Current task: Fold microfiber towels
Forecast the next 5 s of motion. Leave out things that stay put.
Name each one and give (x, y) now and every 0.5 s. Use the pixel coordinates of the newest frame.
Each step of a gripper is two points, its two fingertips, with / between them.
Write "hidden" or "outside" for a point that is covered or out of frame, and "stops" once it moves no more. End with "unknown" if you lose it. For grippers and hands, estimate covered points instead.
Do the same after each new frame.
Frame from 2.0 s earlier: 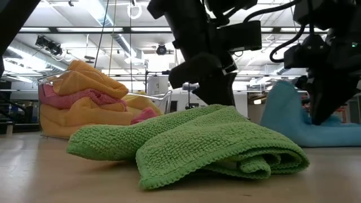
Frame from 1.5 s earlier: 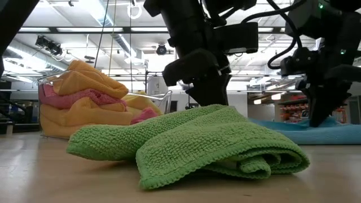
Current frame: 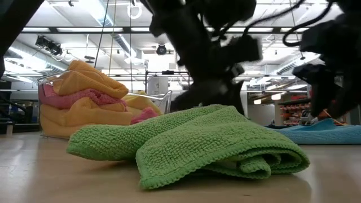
blue microfiber towel: (305, 134) (305, 134) (305, 134) (305, 134) (305, 134) (305, 133) (305, 130) (305, 129) (316, 127) (327, 127) (331, 129)
robot's left gripper: (248, 124)/(245, 131) (247, 125)/(235, 143) (242, 124)/(234, 136) (254, 117)/(242, 134) (247, 137)/(239, 148) (247, 140)/(247, 142) (254, 126)/(254, 126) (251, 127)/(251, 127) (246, 122)/(247, 123) (250, 109)/(250, 109) (270, 126)/(271, 127)
robot's right gripper: (332, 117)/(313, 115) (336, 119)/(311, 115) (333, 118)/(309, 115) (328, 118)/(306, 113) (327, 115)/(304, 111) (328, 130)/(299, 121) (318, 140)/(295, 126) (307, 141)/(289, 126) (326, 142)/(323, 141) outside outside

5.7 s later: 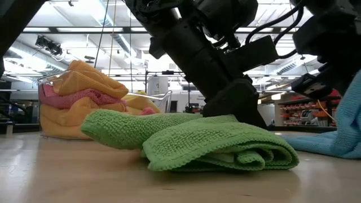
blue microfiber towel: (337, 132) (327, 127) (319, 128) (318, 131) (316, 134) (313, 134) (313, 136) stops
green microfiber towel: (191, 140) (191, 140) (191, 141) (188, 143) (186, 144) (186, 144) (181, 144) (168, 146) stops
robot's left gripper: (271, 142)/(272, 144) (271, 143)/(272, 144) (270, 143)/(271, 145) (266, 142)/(266, 144) (261, 132)/(261, 133) (256, 101)/(257, 103) (276, 126)/(280, 129) (262, 143)/(264, 146) (259, 145)/(261, 148) (260, 145)/(262, 148) (263, 142)/(265, 144)
robot's right gripper: outside (331, 116)/(326, 118) (321, 118)/(307, 121) (326, 109)/(309, 112) (339, 117)/(320, 120) (325, 129)/(307, 130) (319, 131)/(302, 131) (335, 134)/(318, 134) (323, 120)/(314, 118) outside/(354, 87) outside

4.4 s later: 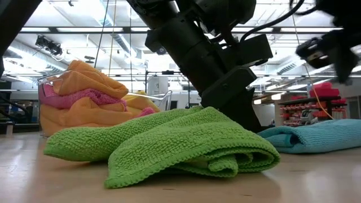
blue microfiber towel: (315, 137) (315, 137) (311, 138) (293, 136) (293, 136) (293, 136) (293, 136) (280, 133) (282, 126) (285, 119) (287, 117)
green microfiber towel: (166, 146) (167, 146) (168, 145) (168, 145) (168, 144) (171, 142) stops
robot's left gripper: (259, 145)/(261, 148) (263, 143)/(265, 146) (264, 129)/(266, 131) (273, 125)/(275, 126) (284, 115)/(286, 120) (273, 125)/(273, 140) (268, 140)/(268, 153) (262, 140)/(262, 141) (267, 120)/(267, 120) (273, 105)/(274, 105) (271, 105)/(271, 105)
robot's right gripper: outside/(336, 84) outside outside (300, 135)/(298, 134) (306, 130)/(304, 128) (307, 123)/(304, 122) (310, 108)/(306, 108) (315, 86)/(308, 87) (280, 112)/(276, 110) (288, 145)/(284, 142) (285, 111)/(282, 110)

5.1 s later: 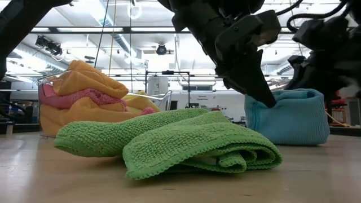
blue microfiber towel: (287, 117) (288, 117) (288, 116) (276, 115) (276, 117) (276, 124) (276, 124) (276, 127) (277, 129) (276, 130) (274, 131)
robot's left gripper: (272, 105)/(273, 104) (272, 105)/(273, 104) (272, 103)/(273, 102) (265, 103)/(266, 103) (270, 109)/(272, 109) (267, 109)/(274, 113) (263, 114)/(272, 117) (261, 116)/(270, 119) (262, 99)/(270, 100) (276, 111)/(283, 112) (265, 137)/(272, 137)
robot's right gripper: (280, 105)/(278, 103) (277, 127)/(277, 125) (288, 138)/(287, 137) (289, 139)/(287, 137) (288, 139)/(287, 137) (288, 138)/(287, 137) (294, 106)/(292, 106) (292, 93)/(289, 93) (294, 125)/(293, 124) (294, 124)/(292, 124) (296, 122)/(293, 122)

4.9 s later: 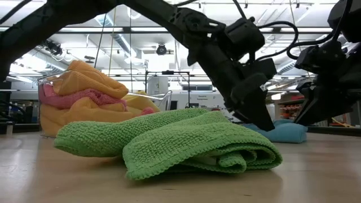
blue microfiber towel: (274, 131) (272, 130) (272, 130) (272, 131) (275, 120) (278, 106) (273, 91) (263, 88) (209, 78) (156, 60) (143, 62)
robot's left gripper: (265, 135)/(272, 136) (264, 131)/(270, 131) (263, 131)/(268, 131) (266, 129)/(272, 129) (269, 100)/(271, 98) (271, 86)/(277, 94) (266, 91)/(276, 97) (271, 96)/(273, 97) (211, 90)/(211, 92) (152, 67)/(152, 69) (144, 61)/(144, 62)
robot's right gripper: (297, 126)/(295, 125) (317, 108)/(303, 103) (308, 137)/(282, 115) (295, 139)/(280, 125) (292, 130)/(290, 129) (304, 106)/(302, 105) (294, 87)/(291, 87) (299, 85)/(289, 85) (313, 89)/(294, 90) (291, 89)/(281, 86) (291, 91)/(281, 88)

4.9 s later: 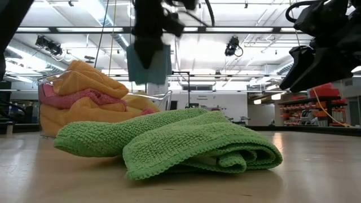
blue microfiber towel: (149, 64) (122, 53) (118, 65) (124, 70) (128, 84) (128, 99) (131, 97) (134, 95) (135, 99) (135, 102) (134, 104)
robot's left gripper: (146, 68)/(146, 70) (123, 56)/(123, 57) (119, 72)/(120, 72) (130, 76)/(131, 74) (129, 92)/(130, 91) (127, 113)/(128, 111) (126, 111)/(132, 103) (125, 107)/(130, 96) (133, 94)/(138, 94) (137, 104)/(140, 108) (139, 114)/(142, 119)
robot's right gripper: (291, 91)/(281, 88) (289, 89)/(280, 86) (288, 87)/(278, 84) (287, 87)/(278, 84) (287, 86)/(277, 83) stops

